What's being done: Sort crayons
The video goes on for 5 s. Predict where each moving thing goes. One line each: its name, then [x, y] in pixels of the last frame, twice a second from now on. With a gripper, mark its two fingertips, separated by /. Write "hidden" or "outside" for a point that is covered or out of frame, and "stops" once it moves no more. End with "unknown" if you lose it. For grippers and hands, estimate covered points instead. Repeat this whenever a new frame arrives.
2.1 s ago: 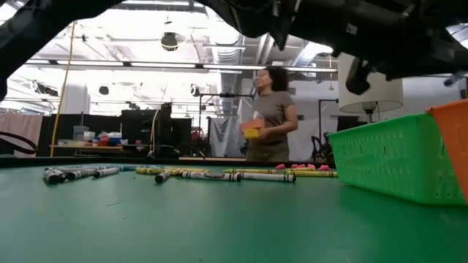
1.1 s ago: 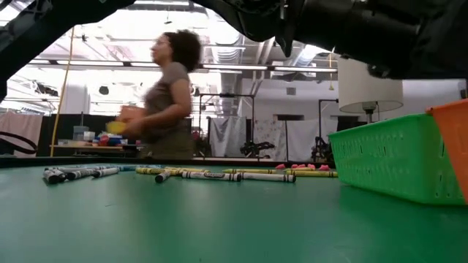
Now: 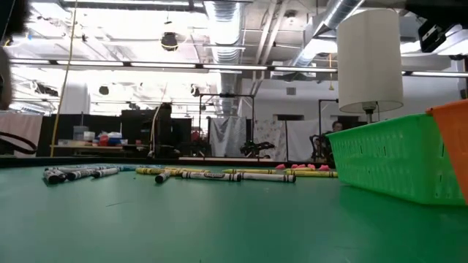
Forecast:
blue crayon: [95, 167] [95, 167] [95, 167] [95, 167] [95, 167] [95, 167] [95, 167] [95, 167] [95, 167] [99, 163] [123, 140]
robot's left gripper: outside outside [175, 9]/[179, 3] [167, 33]/[173, 26] [144, 70]/[151, 64] [125, 109]/[133, 108] [87, 129]/[102, 132] [79, 151]/[93, 154] [82, 170]/[93, 171] [89, 169]/[89, 169] [132, 131]/[133, 131]

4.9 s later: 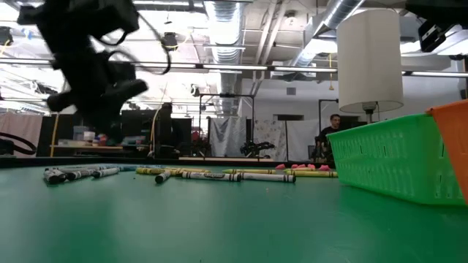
robot's left gripper: [122, 140]/[122, 140] [219, 41]/[219, 41] [306, 27]/[306, 27] outside outside outside [337, 48]/[347, 45] [226, 1]/outside [166, 80]/[174, 77] [157, 97]/[166, 94] [157, 98]/[166, 94]
robot's right gripper: [408, 7]/[408, 7] [408, 7]/[408, 7] [407, 8]/[407, 8] [407, 8]/[407, 8] [407, 10]/[407, 10] [407, 13]/[407, 13] stops

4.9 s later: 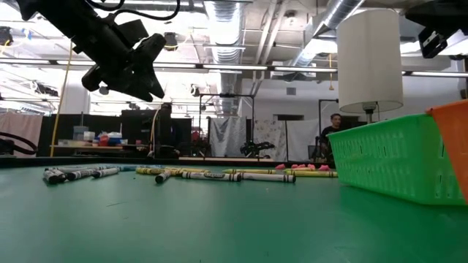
blue crayon: [133, 167] [133, 167] [133, 167] [133, 167] [133, 167] [133, 167] [133, 167] [133, 167] [133, 167] [133, 167] [150, 148]
robot's left gripper: [157, 97]/[166, 94] [148, 111]/[157, 109] [124, 148]/[134, 146] [124, 151]/[133, 150] [123, 155]/[131, 155] [121, 168]/[129, 169] [118, 170]/[125, 170] [135, 155]/[143, 155] [129, 166]/[140, 167] [127, 173]/[132, 173] [147, 158]/[148, 158]

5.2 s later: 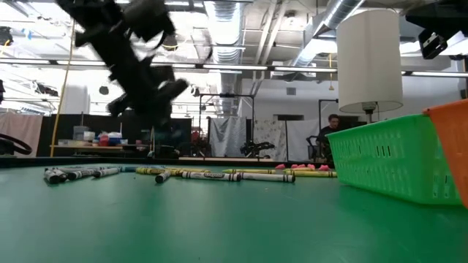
robot's left gripper: [174, 133]/[175, 133] [261, 26]/[261, 26] outside outside outside outside [313, 29]/[321, 23] [197, 73]/[205, 70] [146, 135]/[156, 135] [142, 150]/[150, 150] [142, 159]/[149, 159]

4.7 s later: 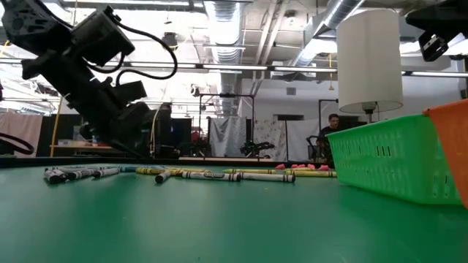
blue crayon: [148, 168] [148, 168] [148, 168] [160, 150] [173, 132] [233, 53] [361, 25] [459, 48] hidden hidden hidden
robot's left gripper: [142, 155]/[149, 155] [141, 160]/[148, 161] [137, 177]/[141, 178] [147, 168]/[147, 168] [181, 130]/[181, 130] [242, 49]/[242, 49] [368, 19]/[368, 19] outside outside outside [436, 63]/[463, 52]

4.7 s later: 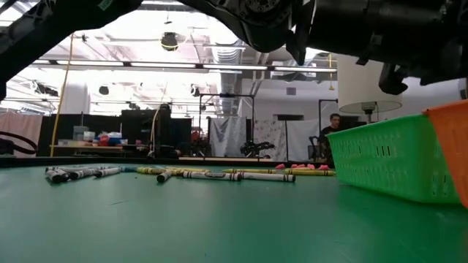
yellow crayon: [312, 173] [312, 173] [312, 173] [312, 173] [311, 171] [307, 160] [303, 149] [322, 127] [355, 97] [389, 67] [409, 24]
robot's left gripper: outside [382, 61]/[398, 54] [352, 98]/[365, 91] [317, 133]/[327, 134] [320, 155]/[326, 157] [301, 179]/[305, 181] [305, 171]/[305, 171] [327, 96]/[327, 96] outside [415, 1]/[416, 1] outside
robot's right gripper: [408, 23]/[408, 23] [408, 23]/[408, 23] [408, 23]/[408, 23] [408, 23]/[408, 23] [408, 25]/[408, 25] [408, 25]/[408, 25] [408, 25]/[408, 25] [407, 25]/[407, 25] [406, 26]/[406, 26] [406, 27]/[406, 27] [404, 32]/[404, 32]

